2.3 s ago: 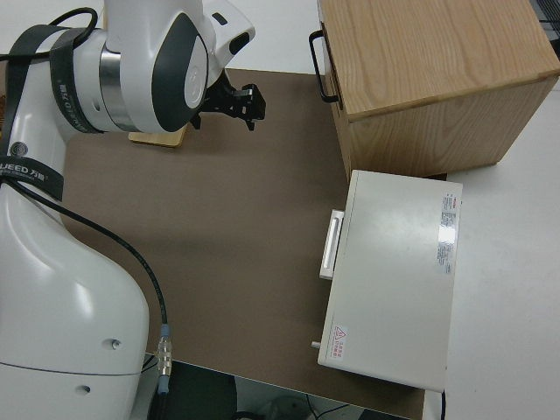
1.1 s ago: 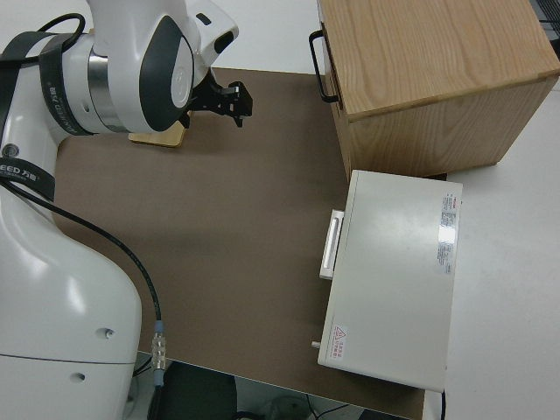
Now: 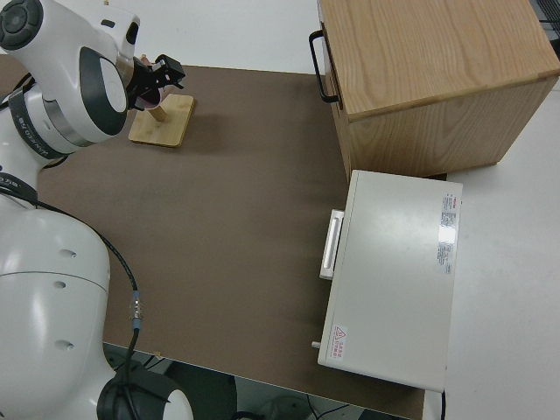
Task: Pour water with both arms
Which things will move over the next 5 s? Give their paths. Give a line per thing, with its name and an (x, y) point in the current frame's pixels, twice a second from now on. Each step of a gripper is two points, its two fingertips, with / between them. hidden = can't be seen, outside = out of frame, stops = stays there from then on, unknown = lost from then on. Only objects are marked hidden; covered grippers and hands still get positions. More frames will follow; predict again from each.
robot's right gripper: (179, 85)/(144, 106) (161, 73)/(136, 106) (162, 69)/(142, 101) (165, 62)/(146, 93) (160, 68)/(146, 90) (157, 75)/(148, 88) (157, 77)/(150, 89) (157, 77)/(155, 80) (157, 76)/(156, 78) (157, 76)/(156, 78) (158, 72)/(157, 73)

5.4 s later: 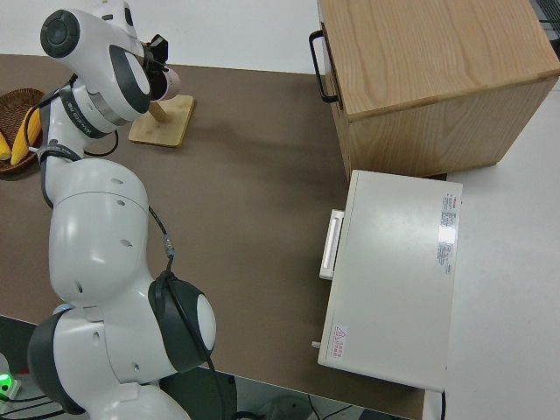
pink mug: (161, 83) (168, 78) (183, 79) (201, 83) (192, 109) (154, 132) (100, 149) (69, 161) (47, 172) (38, 183) (29, 194)
robot's right gripper: (165, 69)/(164, 70) (171, 63)/(170, 64) (192, 57)/(191, 59) (210, 64)/(209, 65) (213, 97)/(211, 98) (175, 129)/(173, 129) (118, 150)/(116, 150) (86, 170)/(83, 170) (52, 174)/(50, 173) (31, 185)/(29, 184) (28, 203)/(26, 202)

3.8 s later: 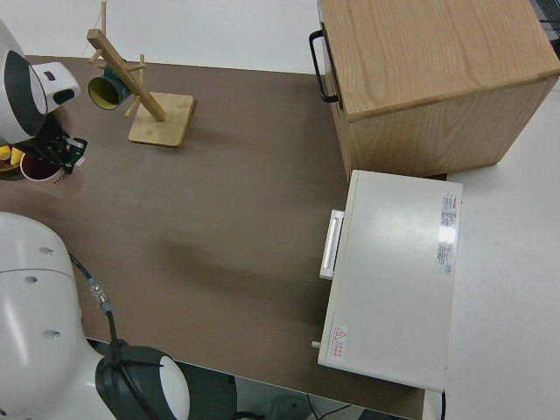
pink mug: (51, 168) (42, 179) (32, 190) (30, 198) (43, 201) (51, 201) (58, 199) (59, 199) (59, 199) (59, 199) hidden
robot's right gripper: (69, 171)/(67, 171) (36, 182)/(34, 181) (26, 198)/(24, 197) (34, 205)/(32, 204) (47, 211)/(46, 211) (60, 209)/(58, 208) (64, 205)/(62, 204) (73, 208)/(54, 200) (72, 199)/(41, 187) (113, 173)/(77, 176) (188, 147)/(152, 161)

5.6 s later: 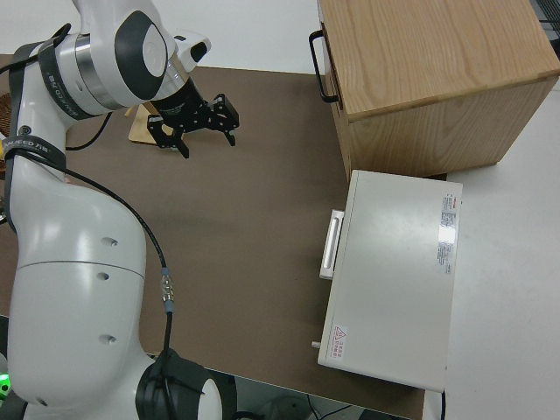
robot's left gripper: outside outside (4, 226)/outside (14, 235)/outside (17, 239)/outside (20, 237)/(2, 231) (22, 236)/(4, 230) (24, 235)/(7, 229) (22, 235)/(4, 229) (19, 232)/(1, 227) (18, 233)/(0, 227)
robot's right gripper: (232, 143)/(190, 155) (268, 147)/(217, 150) (279, 138)/(225, 136) (280, 120)/(227, 120) (269, 126)/(217, 127) (233, 123)/(182, 129) stops

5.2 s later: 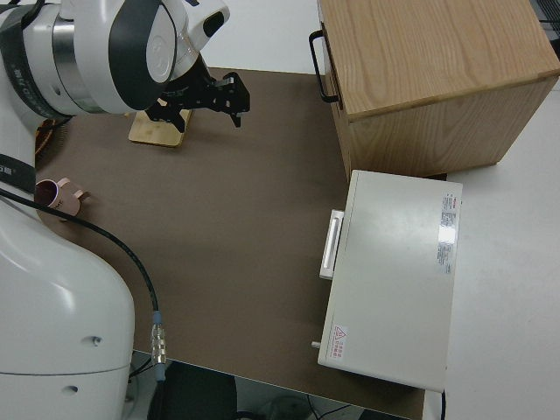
robot's left gripper: (18, 232)/(0, 227) (17, 232)/outside (17, 232)/outside (18, 225)/(0, 219) (24, 227)/(6, 221) (19, 221)/(1, 217) outside outside outside outside outside

